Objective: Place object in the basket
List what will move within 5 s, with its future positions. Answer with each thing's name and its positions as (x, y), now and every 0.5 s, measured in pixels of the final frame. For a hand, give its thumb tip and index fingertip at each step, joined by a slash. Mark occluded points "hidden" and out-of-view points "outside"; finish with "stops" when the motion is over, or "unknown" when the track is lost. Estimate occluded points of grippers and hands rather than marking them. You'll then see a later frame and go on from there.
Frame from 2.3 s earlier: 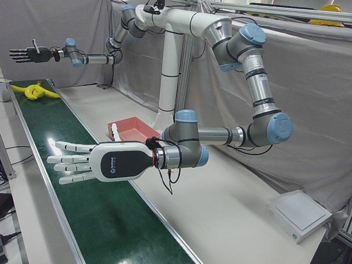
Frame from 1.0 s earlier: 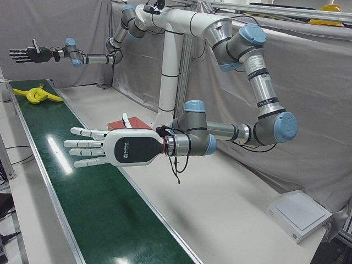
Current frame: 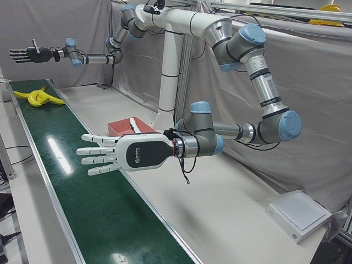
yellow banana bunch: (39, 98) (39, 99) (40, 101) (41, 102) (42, 103) (43, 105) (44, 107) (45, 109) (46, 110) (48, 112) (49, 114)
right robot hand: (132, 119)/(83, 137) (122, 137)/(71, 159) (118, 143)/(67, 164) (116, 145)/(65, 164) (114, 144)/(63, 162) (112, 143)/(61, 159) (110, 143)/(61, 160) stops

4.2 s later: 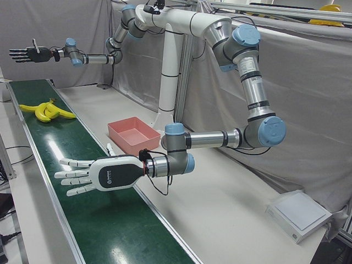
yellow banana bunch: (47, 111) (48, 113) (49, 115) (50, 116) (51, 118) (52, 120) (54, 122) (55, 125) (56, 127) (57, 129) (59, 132)

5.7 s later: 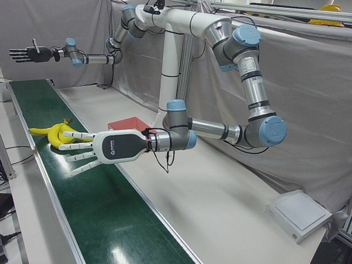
yellow banana bunch: (61, 136) (63, 138) (65, 140) (66, 143) (68, 146) (70, 149) (71, 152) (76, 152) (82, 151) (88, 148) (97, 129)
right robot hand: (111, 131)/(64, 134) (105, 126)/(60, 127) (101, 123)/(57, 123) (98, 122)/(56, 122) (95, 125)/(56, 125) (92, 129)/(56, 130) (89, 133)/(56, 134) (86, 137)/(59, 141) (84, 142)/(63, 148) (83, 143)/(67, 151) (91, 125)/(77, 129)

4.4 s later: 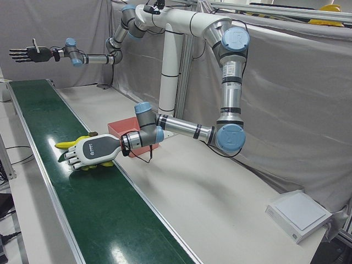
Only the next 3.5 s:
yellow banana bunch: (87, 151) (96, 132) (106, 117) (118, 115) (127, 114) (133, 115) (134, 123) (135, 130)
right robot hand: (81, 145)/(66, 154) (90, 128)/(76, 132) (99, 114)/(87, 115) (113, 113)/(102, 115) (124, 112)/(113, 115) (132, 110)/(120, 114) (135, 104)/(117, 110) (139, 98)/(115, 107)

